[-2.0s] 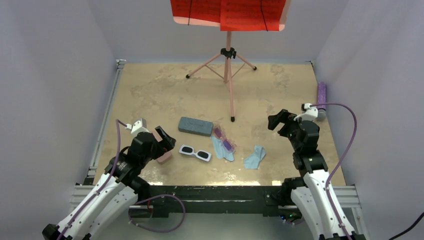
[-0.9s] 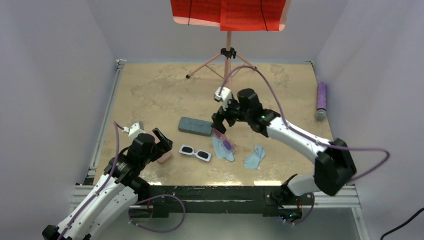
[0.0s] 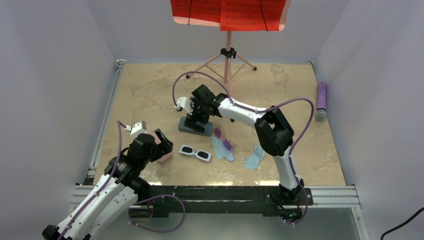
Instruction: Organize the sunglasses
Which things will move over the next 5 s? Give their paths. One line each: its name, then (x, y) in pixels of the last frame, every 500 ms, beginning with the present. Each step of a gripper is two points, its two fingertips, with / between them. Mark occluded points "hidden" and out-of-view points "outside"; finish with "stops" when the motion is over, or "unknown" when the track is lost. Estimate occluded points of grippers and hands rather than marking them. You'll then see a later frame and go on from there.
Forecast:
grey-blue glasses case with green lining: (195, 126) (195, 126) (195, 126) (195, 125) (199, 121) (207, 129) (210, 131) (209, 129) (208, 130) (208, 136) (207, 140)
robot's left gripper: (155, 152)/(172, 143) (155, 152)/(172, 143) (155, 152)/(172, 143) (155, 151)/(172, 143) (165, 141)/(180, 136) (191, 128)/(198, 133) (204, 127)/(206, 134) (205, 125)/(208, 130) (208, 125)/(209, 129) (208, 130)/(208, 137) (208, 136)/(205, 147)
robot's right gripper: (196, 130)/(199, 114) (197, 132)/(198, 115) (199, 133)/(201, 117) (199, 131)/(200, 120) (196, 125)/(202, 114) (207, 144)/(212, 139) (209, 137)/(211, 133) (207, 137)/(209, 131) (207, 138)/(208, 132) (208, 143)/(208, 136) (213, 146)/(212, 139)

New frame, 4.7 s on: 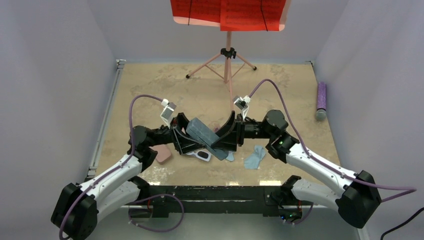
grey-blue glasses case with green lining: (207, 139) (206, 141) (205, 142) (204, 140) (205, 137) (206, 131) (206, 126) (203, 126) (203, 122) (201, 112) (200, 102)
robot's left gripper: (207, 134)/(206, 144) (208, 137)/(205, 148) (206, 137)/(203, 147) (205, 137)/(203, 145) (203, 130)/(204, 138) (196, 126)/(201, 134) (198, 117)/(208, 119) (202, 122)/(213, 123) (203, 122)/(208, 122) (193, 112)/(198, 114) (189, 100)/(195, 104)
robot's right gripper: (212, 146)/(211, 138) (213, 149)/(212, 141) (209, 149)/(208, 141) (206, 151)/(204, 143) (201, 147)/(200, 139) (209, 138)/(211, 121) (213, 136)/(213, 119) (209, 135)/(209, 119) (212, 133)/(215, 114) (215, 107)/(234, 93) (212, 105)/(225, 109)

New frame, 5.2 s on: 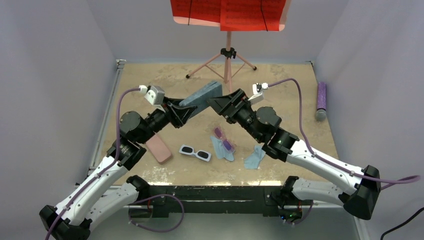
grey-blue glasses case with green lining: (200, 99) (201, 101) (201, 101) (200, 101) (200, 106) (215, 126) (213, 141) (213, 142) (213, 143) stops
robot's left gripper: (191, 100)/(196, 105) (191, 102)/(196, 107) (190, 101)/(196, 106) (191, 102)/(197, 107) (188, 107)/(202, 120) (210, 125)/(213, 136) (214, 128)/(211, 140) (216, 130)/(212, 141) (218, 130)/(212, 141) (218, 128)/(213, 138) (215, 130)/(210, 143)
robot's right gripper: (206, 98)/(215, 105) (204, 98)/(211, 108) (204, 94)/(211, 105) (203, 91)/(208, 102) (204, 95)/(211, 100) (214, 123)/(218, 116) (213, 140)/(213, 130) (212, 142)/(211, 131) (211, 145)/(210, 133) stops

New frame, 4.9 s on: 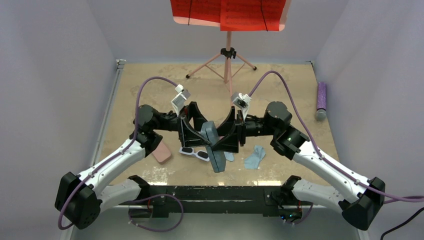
grey-blue glasses case with green lining: (213, 146) (218, 143) (218, 142) (217, 141) (218, 141) (217, 142) (219, 146) (220, 147) (225, 138) (228, 132) (229, 128)
robot's left gripper: (216, 131)/(211, 143) (211, 133)/(207, 145) (212, 132)/(208, 142) (211, 130)/(208, 139) (212, 130)/(209, 139) (211, 131)/(209, 141) (211, 137)/(208, 147) (210, 141)/(208, 151) (209, 135)/(212, 144) (199, 137)/(207, 136) (202, 120)/(207, 122)
robot's right gripper: (212, 146)/(212, 135) (213, 142)/(212, 133) (212, 141)/(213, 133) (211, 144)/(212, 131) (213, 150)/(215, 138) (213, 149)/(216, 139) (215, 153)/(217, 144) (217, 148)/(220, 140) (220, 142)/(225, 134) (226, 134)/(229, 125) (225, 129)/(232, 122)

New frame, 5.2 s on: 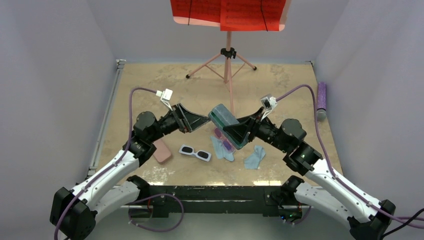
grey-blue glasses case with green lining: (229, 126) (227, 123) (225, 124) (226, 126) (225, 135) (218, 136) (206, 125) (197, 120) (192, 120) stops
robot's left gripper: (203, 118)/(209, 118) (203, 115)/(209, 115) (206, 118)/(214, 115) (202, 124)/(213, 120) (201, 128)/(212, 129) (205, 134)/(210, 136) (201, 133)/(202, 133) (176, 125)/(176, 125) (179, 130)/(180, 129) (172, 133)/(181, 126) (168, 128)/(181, 119)
robot's right gripper: (224, 127)/(232, 120) (222, 124)/(231, 117) (218, 124)/(228, 118) (221, 125)/(230, 119) (220, 132)/(227, 125) (220, 143)/(225, 136) (225, 135)/(234, 128) (237, 132)/(250, 128) (236, 132)/(250, 127) (235, 132)/(249, 127) (232, 134)/(247, 131)

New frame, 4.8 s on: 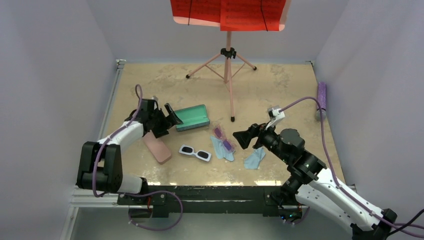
light blue cleaning cloth: (223, 149) (223, 149) (223, 149) (223, 149) (225, 149) (229, 149) (227, 151) (229, 162) (231, 165) (233, 165) (235, 166)
robot's left gripper: (169, 132)/(182, 123) (159, 120)/(173, 113) (152, 127)/(166, 118) (154, 130)/(168, 121) (154, 130)/(168, 121) (158, 130)/(171, 121) (170, 132)/(181, 126) (175, 137)/(185, 130) (192, 151)/(204, 147) (211, 161)/(223, 160) (218, 163)/(228, 163)
robot's right gripper: (233, 133)/(248, 128) (231, 142)/(248, 143) (229, 156)/(240, 157) (230, 157)/(235, 157) (232, 158)/(232, 158) (231, 146)/(231, 146) (230, 144)/(230, 144) (235, 157)/(235, 157) (245, 158)/(245, 158) (245, 161)/(245, 161) (248, 163)/(248, 163)

